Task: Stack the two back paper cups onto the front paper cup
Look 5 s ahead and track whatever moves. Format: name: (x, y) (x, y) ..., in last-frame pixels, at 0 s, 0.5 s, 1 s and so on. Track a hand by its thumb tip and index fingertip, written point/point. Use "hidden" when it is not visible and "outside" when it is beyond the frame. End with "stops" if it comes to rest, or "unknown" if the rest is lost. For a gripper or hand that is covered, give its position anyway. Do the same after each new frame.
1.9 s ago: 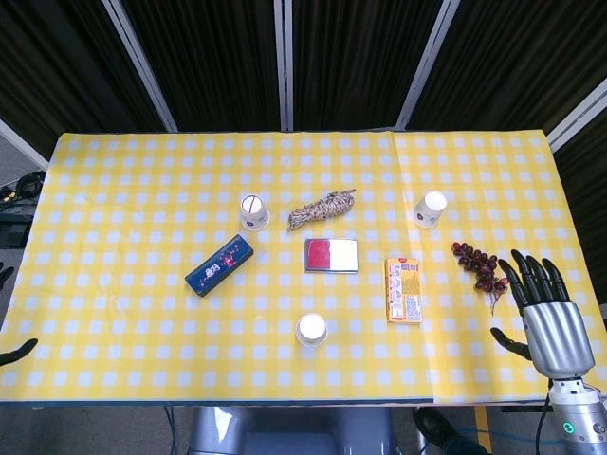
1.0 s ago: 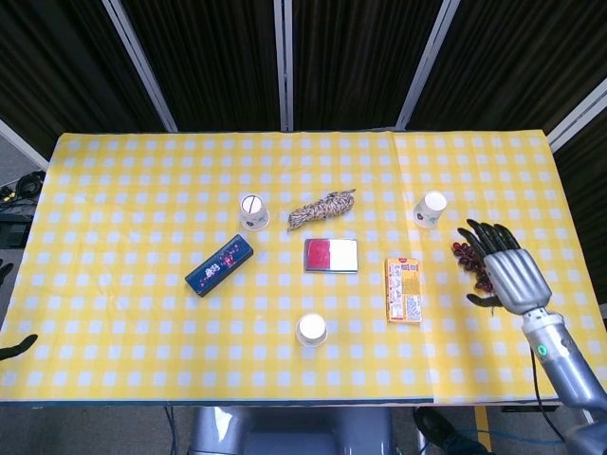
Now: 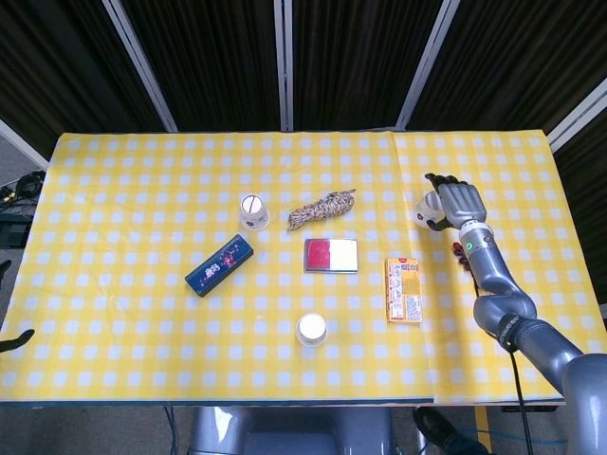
white paper cup with plain base: (430, 209) (429, 209) (417, 215) (373, 248) (339, 302) (317, 320) (313, 326) stops
left robot hand: (33, 331)/(10, 262) (34, 331)/(12, 262) (37, 333)/(16, 263) (39, 334)/(17, 263) (40, 334)/(18, 263) (37, 334)/(14, 263) (36, 334)/(12, 262) (35, 334)/(11, 262) (34, 332)/(11, 262) (59, 308)/(42, 237) (140, 246)/(147, 178)
right robot hand: (428, 222)/(426, 175) (428, 216)/(425, 186) (418, 220)/(414, 199) (379, 257)/(367, 234) (350, 315)/(329, 295) (330, 330)/(308, 313) (326, 336)/(303, 319) (334, 347)/(290, 314) (371, 334)/(320, 290) (449, 315)/(429, 253) (469, 319)/(463, 253)

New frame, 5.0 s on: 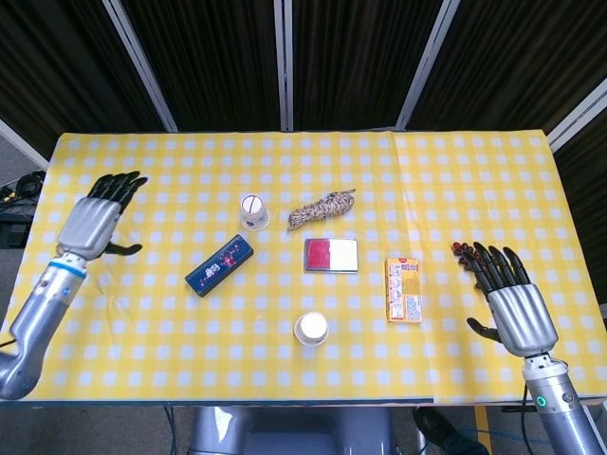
white paper cup with black line: (253, 212) (253, 212) (253, 212) (253, 212) (253, 211) (259, 212) (279, 238) (297, 291) (308, 318) (311, 325) (311, 329)
left robot hand: (140, 246)/(147, 178) (213, 220)/(227, 170) (230, 219)/(238, 188) (247, 220)/(256, 192) (257, 219)/(265, 196) (261, 220)/(266, 199) (277, 247)/(284, 227) (293, 302)/(307, 283) (303, 330)/(320, 314) (306, 337)/(323, 321) (301, 342)/(327, 325)
right robot hand: (469, 319)/(463, 253) (485, 309)/(486, 241) (487, 305)/(491, 238) (490, 303)/(495, 236) (491, 302)/(497, 235) (490, 303)/(495, 235) (488, 303)/(492, 236) stops

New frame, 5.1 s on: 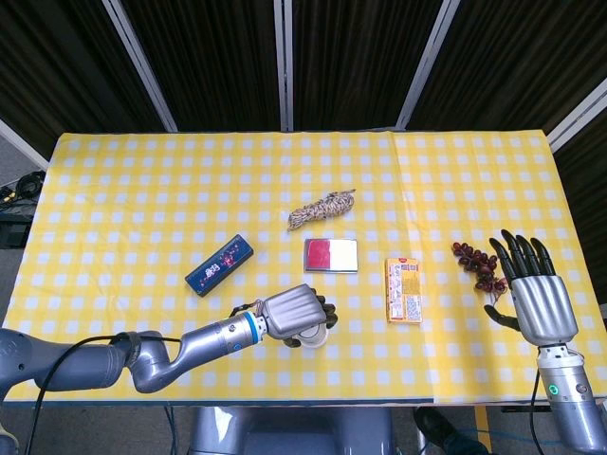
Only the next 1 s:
left robot hand: (300, 343)/(328, 326) (294, 330)/(345, 290) (174, 282)/(186, 216)

